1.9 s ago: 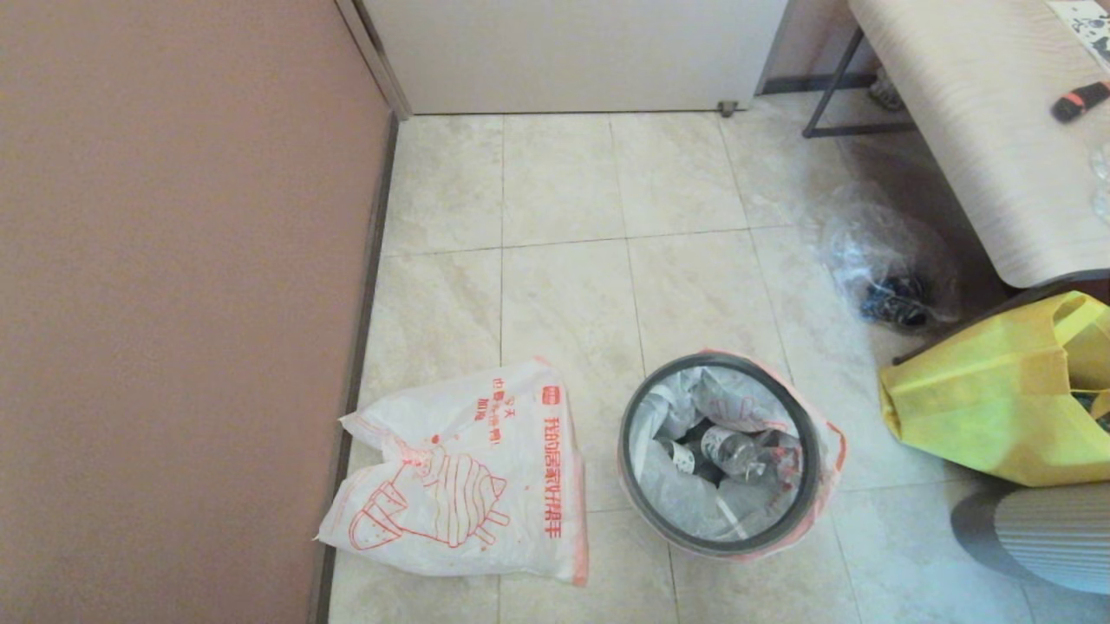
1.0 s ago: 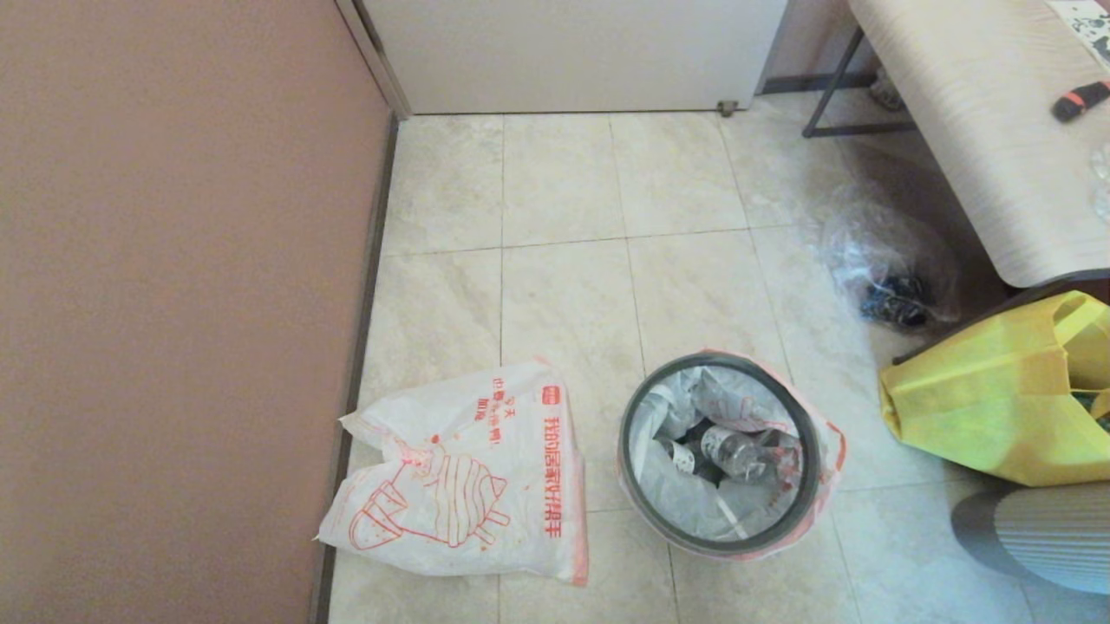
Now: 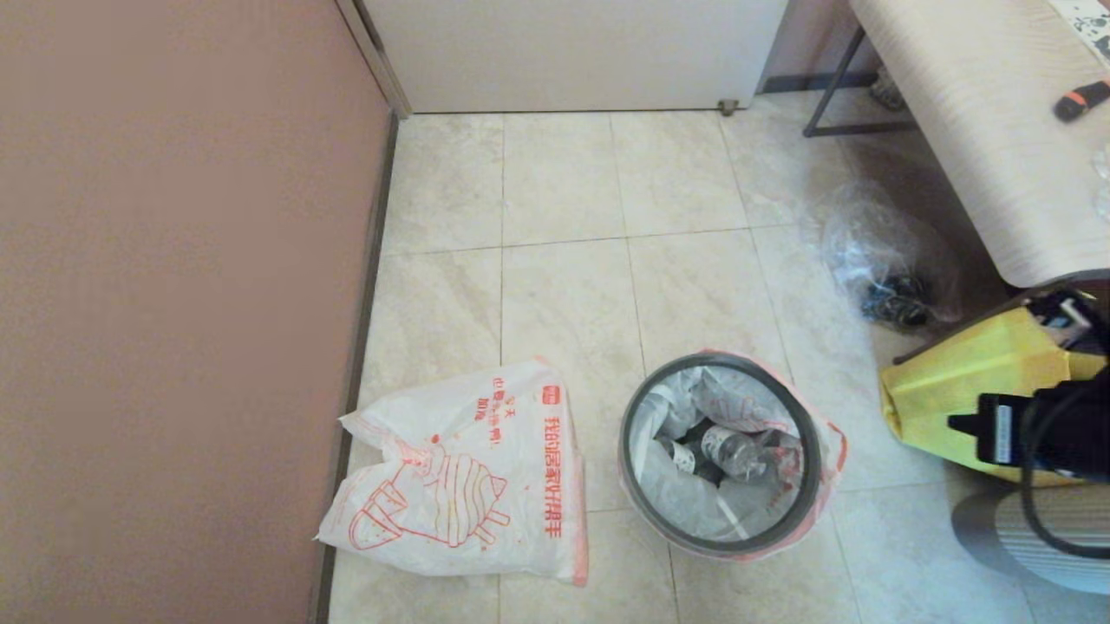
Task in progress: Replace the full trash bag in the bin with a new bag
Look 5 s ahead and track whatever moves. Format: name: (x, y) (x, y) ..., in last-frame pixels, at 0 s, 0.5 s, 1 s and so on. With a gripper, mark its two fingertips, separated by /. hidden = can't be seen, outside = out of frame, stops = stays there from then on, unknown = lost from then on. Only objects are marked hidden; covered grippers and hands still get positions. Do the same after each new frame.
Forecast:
gray bin rim ring: (720, 454) (720, 454) (737, 454) (716, 456) (713, 454) (709, 449) (710, 448) (776, 462) (876, 485) (948, 535) (935, 556)
robot's right gripper: (952, 417)/(953, 417) (822, 450)/(824, 451) (786, 455)/(832, 468) (771, 441)/(836, 458) (784, 456)/(823, 467) (803, 457)/(806, 458) (816, 447)/(819, 448) (878, 466)/(882, 466) (1010, 498)/(1013, 499) (1087, 554)/(1090, 555) (1053, 573)/(1056, 574)

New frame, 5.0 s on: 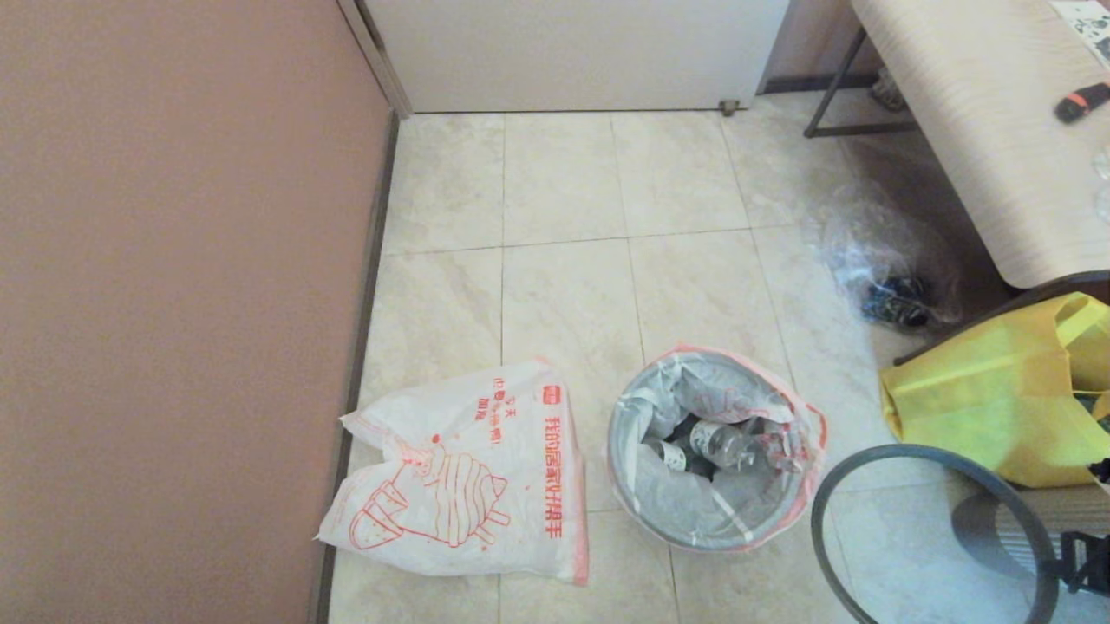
gray bin rim ring: (935, 556) (871, 549) (824, 544) stops
robot's right gripper: (1053, 573)/(1056, 574) (1005, 597)/(1046, 608) (960, 611)/(1031, 620) (927, 580)/(1007, 580) (892, 501)/(934, 495) (893, 439)/(895, 439) (911, 436)/(913, 436) (883, 448)/(884, 448) (850, 442)/(851, 442) (829, 421)/(853, 413) (808, 417)/(861, 399)

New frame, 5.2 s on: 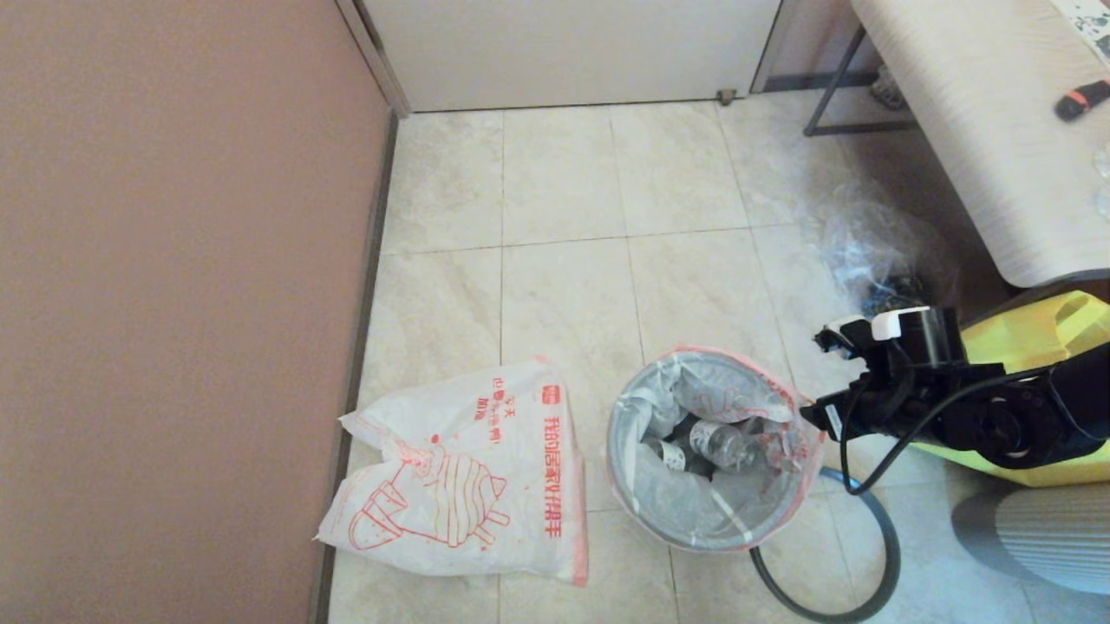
robot's right gripper: (807, 408)/(866, 389) (820, 405)/(888, 384) (825, 398)/(896, 378) (828, 408)/(900, 388) (808, 421)/(881, 407) (818, 412)/(867, 403) (840, 412)/(841, 411) (838, 417)/(840, 417) (808, 413)/(810, 412) (733, 408)/(735, 408) (710, 388)/(712, 387)

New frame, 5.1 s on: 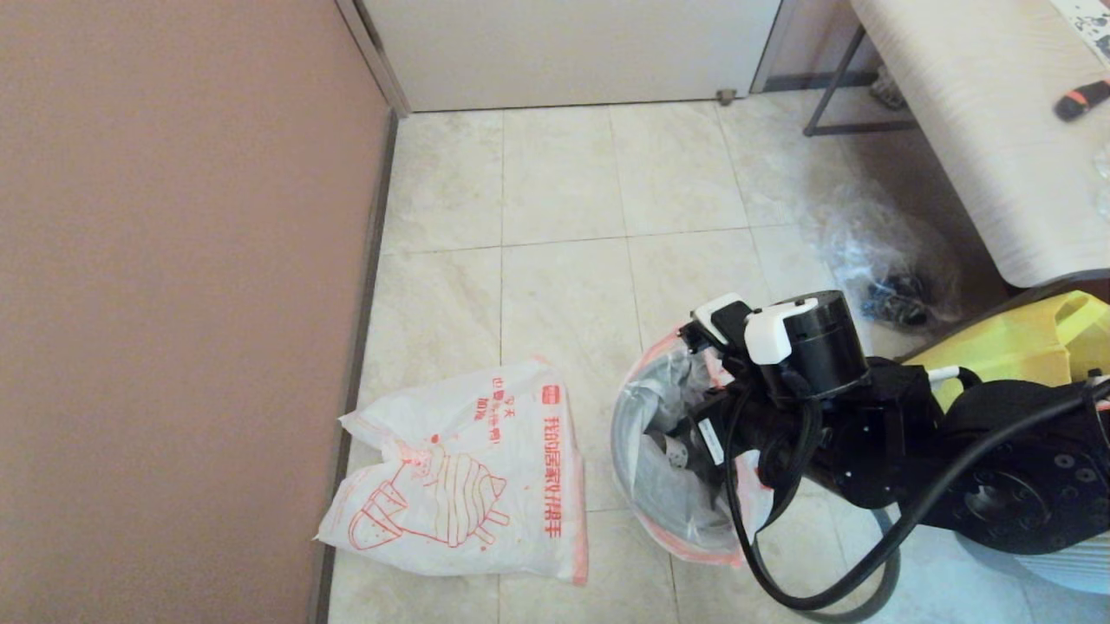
full white trash bag: (706, 444) (696, 438) (688, 429) (711, 386) (790, 292) (860, 206) (875, 181) (890, 156) (833, 225) (786, 253) (765, 253)
robot's right gripper: (712, 388)/(714, 388) (723, 366)/(725, 365) (738, 338)/(740, 337) (785, 235)/(787, 234) outside outside outside outside (960, 104)/(977, 98) (915, 197)/(979, 175) (961, 241)/(1030, 217)

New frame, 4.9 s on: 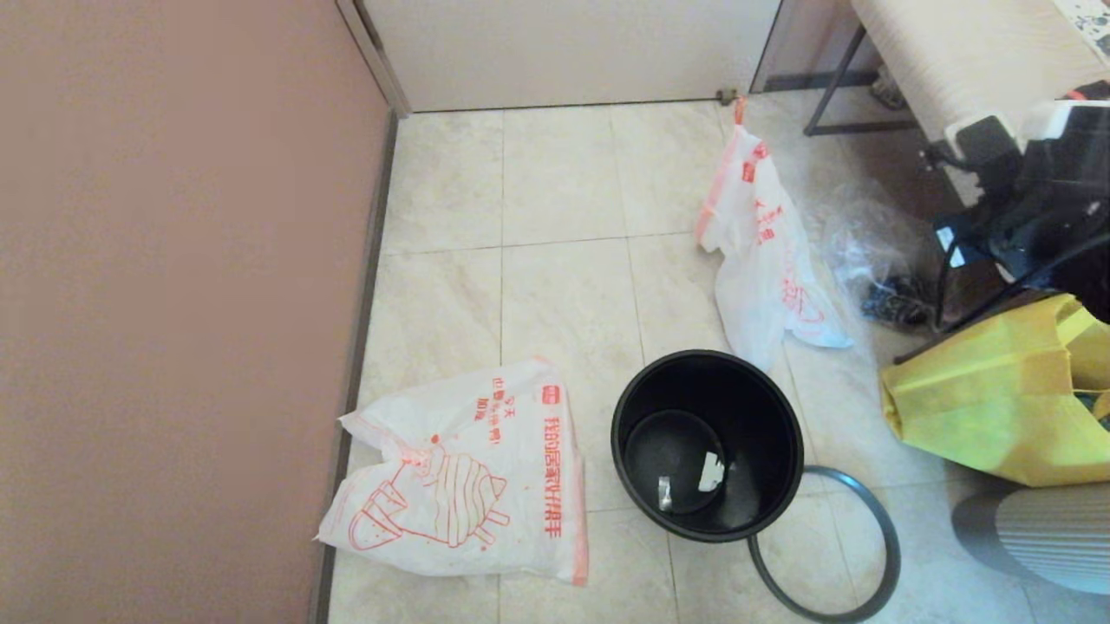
robot's right gripper: (947, 223)/(1030, 192) (1014, 319)/(1017, 319) outside outside outside outside stops

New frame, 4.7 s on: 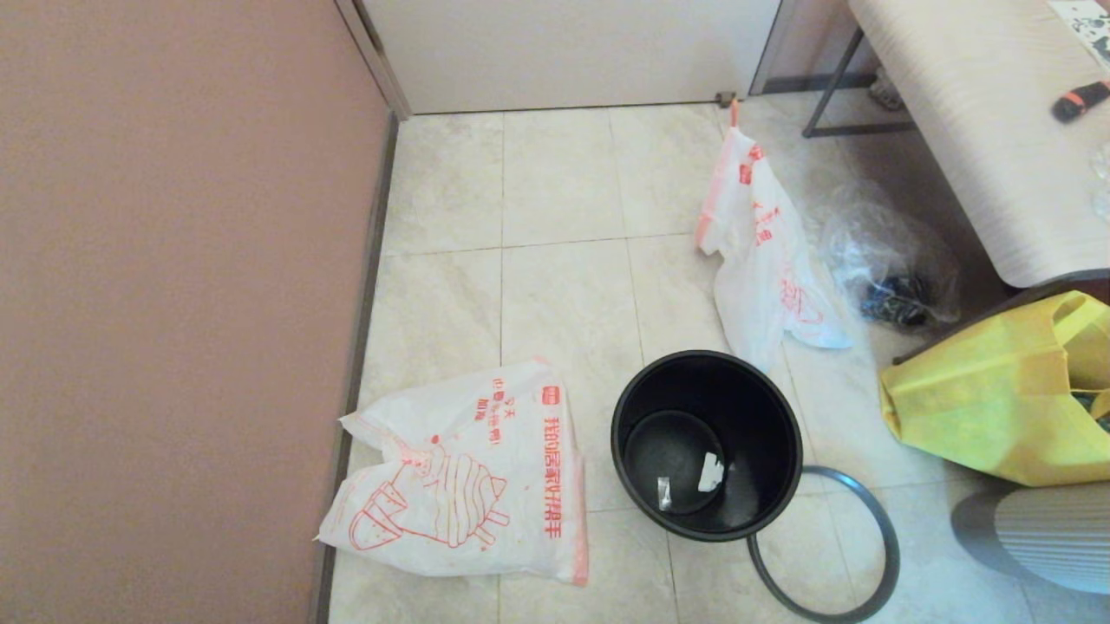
robot's left gripper: outside outside (74, 435)/(76, 436) (241, 422)/(243, 423) (353, 432)/(354, 432) (399, 439)/(424, 448) (405, 448)/(449, 463) (416, 467)/(459, 478) (438, 485)/(439, 485) (437, 480)/(438, 480) (437, 454)/(438, 454)

